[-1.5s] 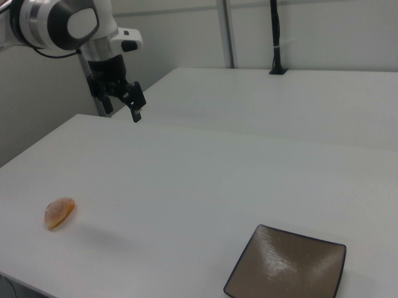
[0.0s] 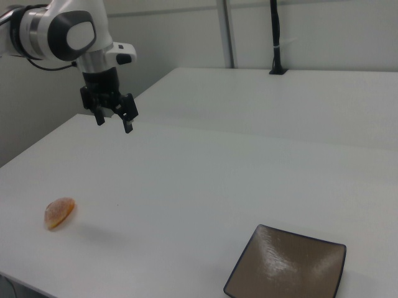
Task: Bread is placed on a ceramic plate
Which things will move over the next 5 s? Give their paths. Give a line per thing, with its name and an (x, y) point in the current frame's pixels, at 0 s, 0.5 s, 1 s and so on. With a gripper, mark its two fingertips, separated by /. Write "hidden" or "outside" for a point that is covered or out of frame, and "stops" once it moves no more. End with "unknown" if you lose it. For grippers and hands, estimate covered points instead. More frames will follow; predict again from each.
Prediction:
oval bread roll: (59, 213) (59, 213) (59, 213) (59, 213) (59, 213) (59, 213) (59, 213) (60, 206) (63, 187) (66, 169) (87, 151)
gripper: (129, 132)/(104, 125) (81, 129)/(55, 126) (40, 141)/(14, 138) (44, 174)/(20, 169) (59, 191)/(36, 187) (64, 208)/(42, 205) (66, 213)/(45, 211) (65, 217)/(53, 215) (63, 209)/(59, 208) (68, 179)/(64, 178) (84, 155)/(79, 155)

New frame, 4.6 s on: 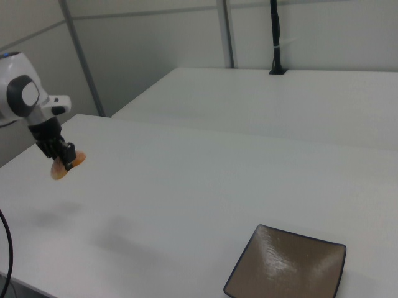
oval bread roll: (67, 164) (94, 146) (144, 143) (192, 175) (237, 217) (278, 256) (280, 263) (282, 271) stops
gripper: (70, 171)/(66, 170) (92, 152)/(87, 151) (146, 147)/(140, 146) (204, 178)/(196, 176) (264, 226)/(255, 225) (289, 262)/(278, 261) (297, 278)/(277, 275) (305, 276)/(265, 271) (273, 219)/(233, 214) (207, 152)/(172, 145) (156, 128)/(128, 119)

